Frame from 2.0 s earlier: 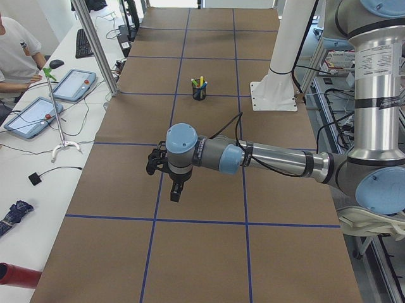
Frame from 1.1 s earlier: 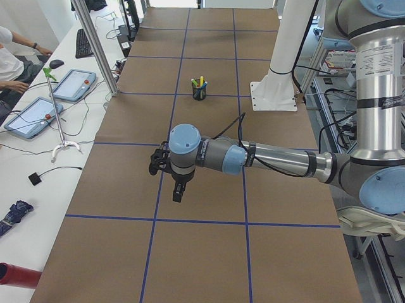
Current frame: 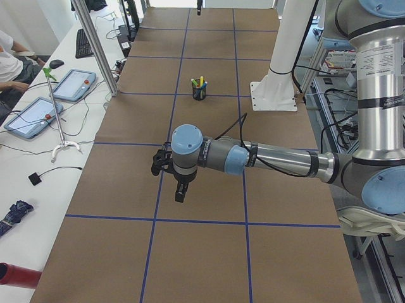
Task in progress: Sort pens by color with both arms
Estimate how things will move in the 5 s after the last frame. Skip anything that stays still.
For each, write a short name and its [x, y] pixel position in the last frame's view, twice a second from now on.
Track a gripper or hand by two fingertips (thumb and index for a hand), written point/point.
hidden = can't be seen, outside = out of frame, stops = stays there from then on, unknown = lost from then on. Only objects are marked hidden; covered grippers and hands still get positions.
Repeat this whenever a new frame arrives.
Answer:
blue pen: [201, 89] [201, 89] [201, 89] [201, 89] [201, 89] [201, 89] [201, 89] [199, 87] [198, 83] [191, 71] [178, 64]
robot's right gripper: [199, 16]/[200, 12] [198, 36]/[200, 33] [205, 57]/[207, 54] [212, 73]/[212, 69] [209, 79]/[207, 73] [204, 83]/[203, 77] [205, 87]/[204, 82] [205, 85]/[204, 83] [203, 78]/[203, 77] [201, 61]/[201, 59] [191, 50]/[190, 48]

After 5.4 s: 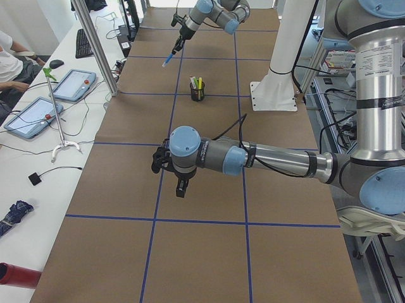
blue pen: [168, 59] [161, 65] [153, 72] [153, 76] [157, 80] stops
robot's left gripper: [182, 192]/[188, 171] [182, 187]/[187, 166] [181, 185]/[187, 164] [180, 184]/[185, 162] [176, 171]/[179, 151] [178, 143]/[176, 126] [187, 109]/[183, 96] [185, 87]/[180, 78] [188, 80]/[182, 73] [193, 80]/[189, 75] [192, 82]/[189, 78]
robot's right gripper: [173, 54]/[174, 53] [156, 64]/[157, 63] [155, 70]/[155, 69] [158, 73]/[158, 71] [161, 73]/[162, 67] [171, 64]/[172, 57] [177, 43]/[177, 38] [183, 24]/[184, 21] [188, 18]/[189, 15] [190, 17]/[190, 12] [190, 16]/[189, 11]

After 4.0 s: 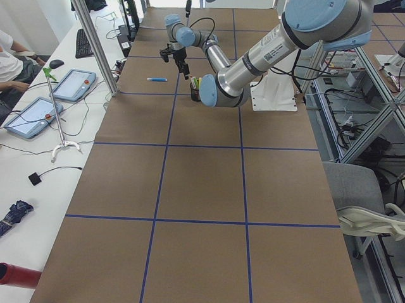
white marker with red cap: [196, 87] [196, 87] [196, 87] [195, 86] [192, 80] [188, 73] [173, 77] [156, 83] [143, 89] [137, 92] [137, 90]
robot's left gripper: [187, 80]/[182, 73] [193, 80]/[189, 75] [192, 82]/[189, 78] [192, 83]/[190, 80] [193, 80]/[192, 79] [187, 69]/[185, 68] [174, 64]/[173, 62] [159, 74]/[158, 72] [143, 85]/[142, 83] [137, 90]/[136, 88] [136, 90]/[136, 87]
robot's right gripper: [187, 18]/[189, 15] [190, 17]/[190, 12] [190, 16]/[189, 11] [190, 15]/[189, 10] [190, 14]/[189, 10] [188, 14]/[187, 9] [183, 16]/[184, 12] [181, 24]/[185, 21] [182, 36]/[188, 33] [185, 45]/[192, 42] [187, 50]/[194, 46]

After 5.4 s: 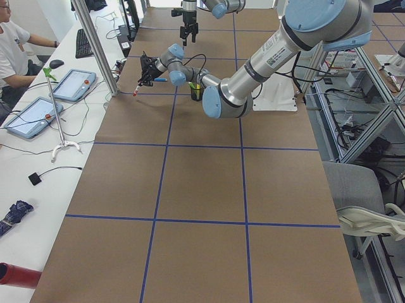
white marker with red cap: [137, 89] [141, 86] [144, 82] [152, 88] [155, 91] [155, 92] hidden hidden hidden hidden hidden
hand on the right: [56, 46]/[59, 44] [50, 54]/[53, 53] [44, 62]/[47, 62] stops
robot's left gripper: [140, 86]/[139, 83] [145, 79]/[144, 77] [147, 79]/[146, 76] [149, 80]/[149, 77] [149, 79]/[149, 67] [143, 90]/[144, 77] [138, 117]/[142, 102] [137, 128]/[142, 112] stops
robot's right gripper: [186, 47]/[193, 44] [187, 39]/[194, 36] [189, 38]/[196, 35] [189, 39]/[197, 36] [190, 41]/[197, 38] [188, 48]/[196, 45] [186, 65]/[191, 60] [190, 82]/[191, 74] [191, 86]/[188, 79] [192, 87]/[190, 82] [192, 87]/[190, 84]

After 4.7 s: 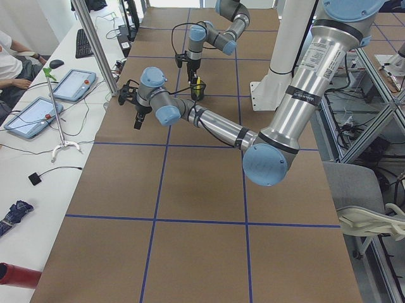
green highlighter: [196, 90] [187, 82] [179, 75] [170, 68] [161, 70] [151, 74] [142, 79] [145, 84] [149, 90] [158, 98] [159, 98]
robot's left gripper: [137, 128]/[142, 112] [137, 128]/[142, 112] [137, 127]/[142, 111] [137, 125]/[142, 110] [138, 124]/[142, 108] [147, 114]/[149, 98] [169, 103]/[169, 88] [177, 97]/[177, 81] [180, 94]/[179, 78] stops
robot's right gripper: [192, 88]/[190, 83] [191, 86]/[190, 84] [185, 67]/[184, 66] [171, 60]/[170, 58] [154, 66]/[154, 65] [146, 68]/[146, 67] [143, 73]/[144, 72] [147, 82]/[147, 80] [149, 85]/[149, 83] [149, 87]/[149, 82] [155, 85]/[154, 75]

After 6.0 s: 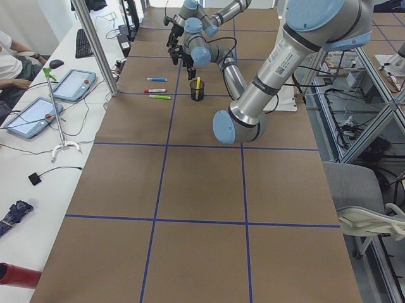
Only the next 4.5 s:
yellow highlighter: [198, 88] [198, 88] [198, 88] [198, 88] [198, 88] [198, 88] [198, 88] [194, 85] [187, 79] [178, 74]
robot's left gripper: [190, 79]/[185, 67] [191, 72]/[185, 64] [196, 78]/[187, 73] [205, 82]/[195, 78] [204, 82]/[197, 79] [203, 82]/[198, 79] [202, 81]/[199, 79] [200, 77]/[198, 76] [198, 67]/[196, 66] [185, 69]/[184, 67]

